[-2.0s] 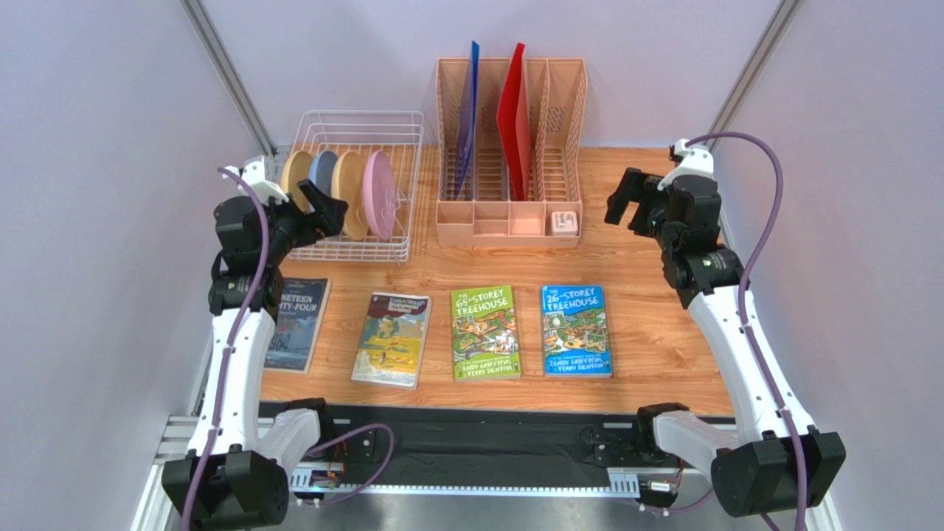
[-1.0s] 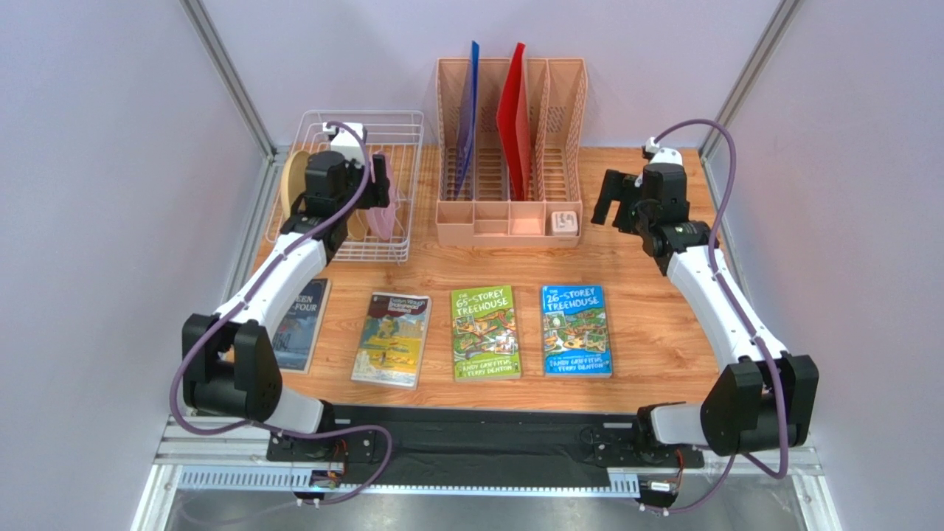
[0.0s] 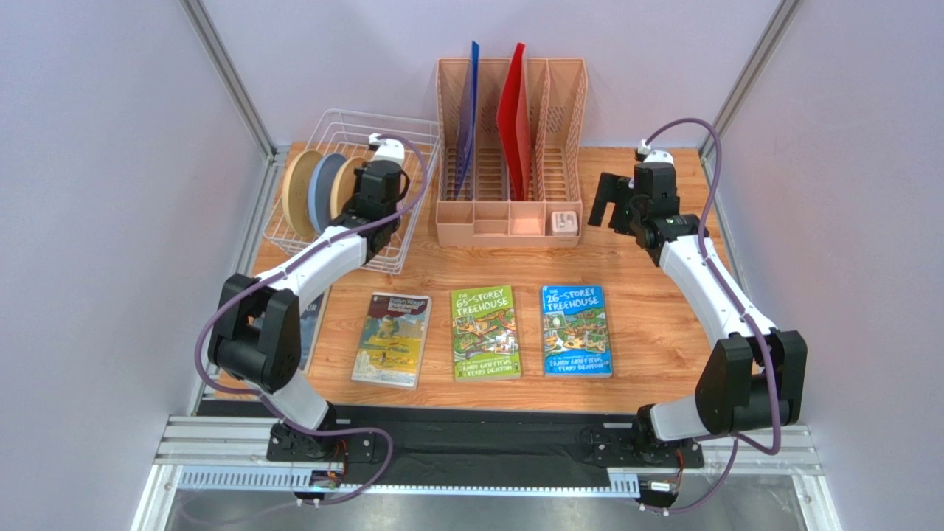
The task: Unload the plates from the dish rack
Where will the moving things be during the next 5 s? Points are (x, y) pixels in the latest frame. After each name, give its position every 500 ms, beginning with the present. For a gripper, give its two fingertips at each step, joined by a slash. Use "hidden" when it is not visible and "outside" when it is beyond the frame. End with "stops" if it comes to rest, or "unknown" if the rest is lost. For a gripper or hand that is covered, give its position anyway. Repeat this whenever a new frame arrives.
pink plate: hidden (360, 162) (410, 196) (464, 249) (473, 255) (595, 207) (663, 220) (640, 232) (636, 237) stops
robot's left gripper: (362, 190)/(362, 190) (355, 166)/(355, 166) (378, 199)/(378, 199) (430, 248)/(430, 248) (434, 248)/(434, 248) (390, 240)/(428, 236) (354, 232)/(398, 227) (340, 233)/(383, 227) (340, 234)/(383, 228) (335, 229)/(375, 222) (339, 215)/(364, 210)
robot's right gripper: (595, 213)/(638, 222) (596, 216)/(639, 225) (551, 241)/(582, 247) (505, 261)/(530, 266) (505, 267)/(506, 267) (609, 236)/(610, 237) (684, 250)/(685, 251) (663, 259)/(663, 260) (659, 254)/(669, 270) (667, 234)/(683, 251) (652, 224)/(670, 239)

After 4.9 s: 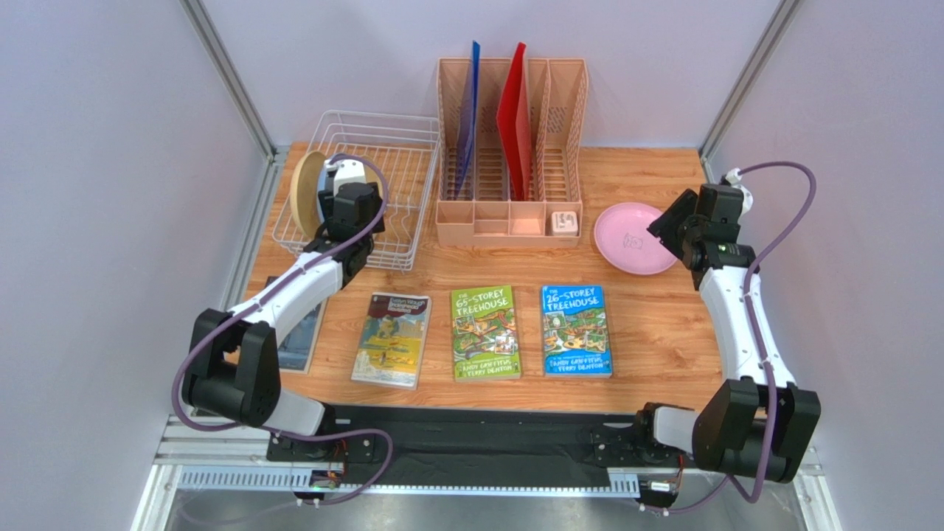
yellow plate: (360, 198) (364, 198) (358, 195) (353, 177) (429, 211) (472, 248) (491, 254) (567, 221) (650, 226) (640, 217) (639, 220)
robot's left gripper: (340, 215)/(368, 210) (341, 212)/(341, 212) (337, 210)/(337, 210) (327, 197)/(327, 197) (378, 217)/(378, 217) (432, 260)/(432, 260) (445, 269)/(445, 269) (418, 255)/(450, 253) (349, 238)/(393, 232) (323, 236)/(368, 226) (317, 237)/(361, 226)
robot's right gripper: (653, 225)/(671, 240) (649, 232)/(667, 247) (646, 237)/(665, 251) (641, 237)/(661, 251) (584, 241)/(604, 249) (536, 255)/(555, 258) (525, 268)/(527, 269) (594, 247)/(595, 247) (676, 254)/(676, 255) (664, 248)/(665, 248) (660, 244)/(665, 251)

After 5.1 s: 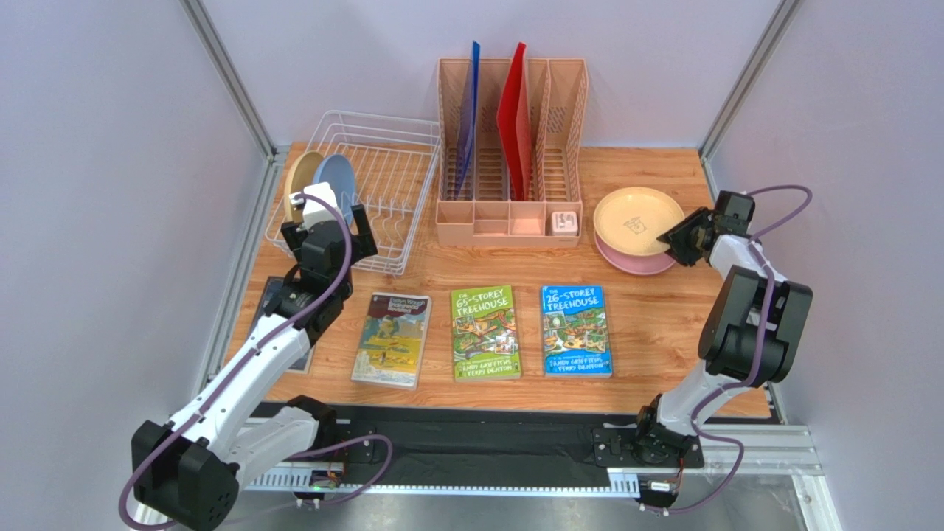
blue plate: (333, 198) (333, 198) (333, 198) (334, 197) (336, 194) (333, 195) (318, 176) (369, 184) (449, 256) (474, 263) (493, 256)
robot's left gripper: (315, 237)/(359, 226) (312, 238)/(355, 226) (307, 221)/(347, 208) (296, 206)/(329, 195) (316, 208)/(316, 207) (319, 213)/(320, 212) (302, 197)/(304, 196) (341, 197)/(342, 197) (421, 270)/(423, 270) (444, 275)/(445, 275) (441, 276)/(453, 274)
robot's right gripper: (661, 238)/(668, 249) (667, 240)/(676, 253) (657, 224)/(669, 236) (652, 229)/(665, 241) (650, 232)/(663, 243) (647, 231)/(660, 243) (645, 233)/(657, 245) (588, 225)/(606, 232) (534, 255)/(552, 260) (512, 270)/(529, 273) (520, 270)/(521, 270)

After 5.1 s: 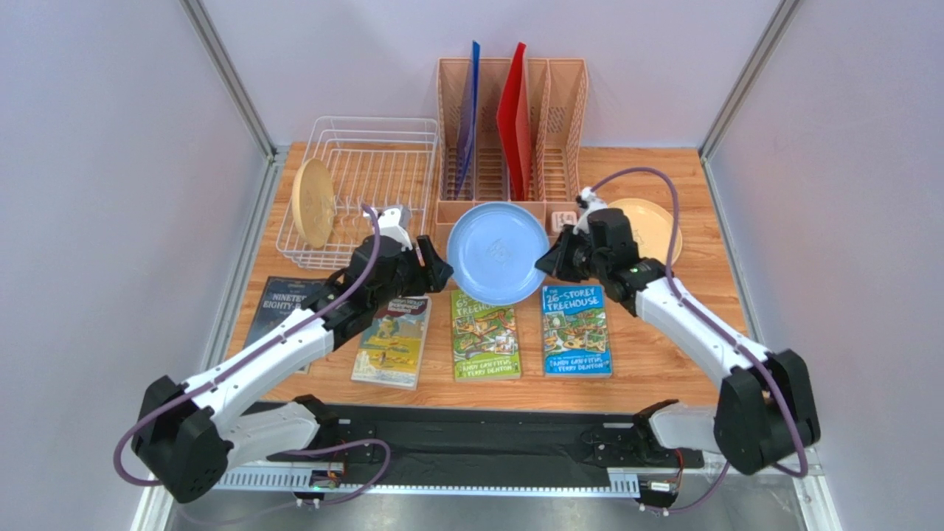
blue plate: (499, 254) (646, 203) (655, 206) (643, 215) (641, 224) (639, 234) stops
yellow plate: (313, 202) (313, 202) (313, 202) (313, 202) (313, 202) (313, 202) (313, 202) (313, 202) (311, 203) (309, 200) (322, 183)
robot's left gripper: (427, 271)/(452, 268) (356, 238)/(401, 234) (319, 226)/(364, 217) (314, 231)/(359, 220) (306, 232)/(349, 220) (298, 232)/(340, 218) (275, 219)/(313, 202) (285, 213)/(309, 205) (286, 215)/(286, 215) (295, 214)/(295, 214) (284, 198)/(284, 198)
robot's right gripper: (540, 264)/(541, 264) (677, 236)/(678, 237) (677, 246)/(678, 247) (665, 244)/(666, 245) (665, 247)/(668, 251) (661, 239)/(676, 259) (660, 224)/(680, 245) (651, 225)/(671, 245) (644, 229)/(663, 248) stops

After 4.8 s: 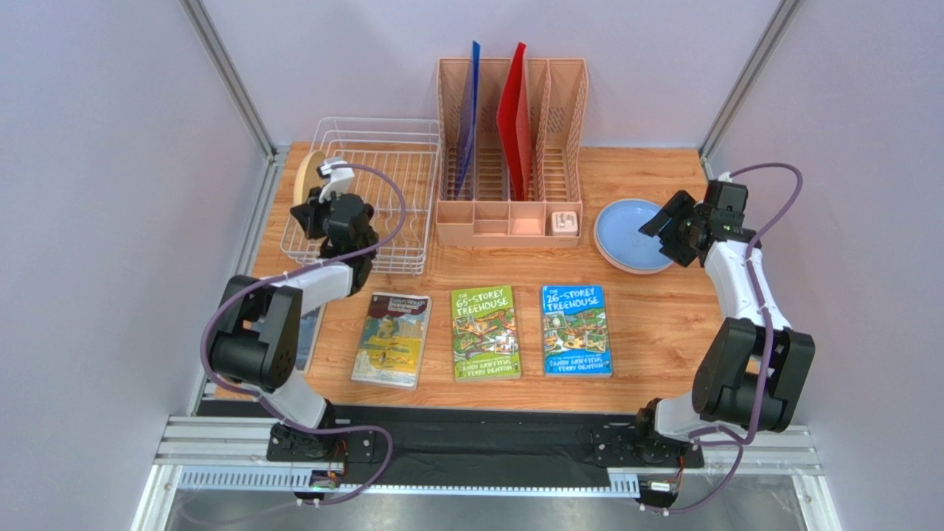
yellow plate: (311, 192) (340, 170) (435, 238) (470, 260) (564, 230) (642, 214) (646, 218) (643, 222) (642, 230) stops
robot's left gripper: (294, 207)/(294, 207) (294, 182)/(294, 182) (391, 246)/(391, 246) (438, 270)/(438, 270) (408, 265)/(440, 260) (386, 255)/(422, 249) (368, 256)/(408, 250) (367, 256)/(407, 249) (367, 256)/(407, 249) (354, 251)/(397, 248) (343, 244)/(388, 244)
robot's right gripper: (642, 229)/(662, 248) (627, 224)/(648, 241) (551, 243)/(573, 249) (508, 272)/(524, 272) (568, 255)/(570, 255) (695, 232)/(697, 234) (663, 241)/(665, 244) (658, 236)/(667, 249) (668, 225)/(687, 246) (610, 221)/(639, 232) (579, 253)/(615, 253)

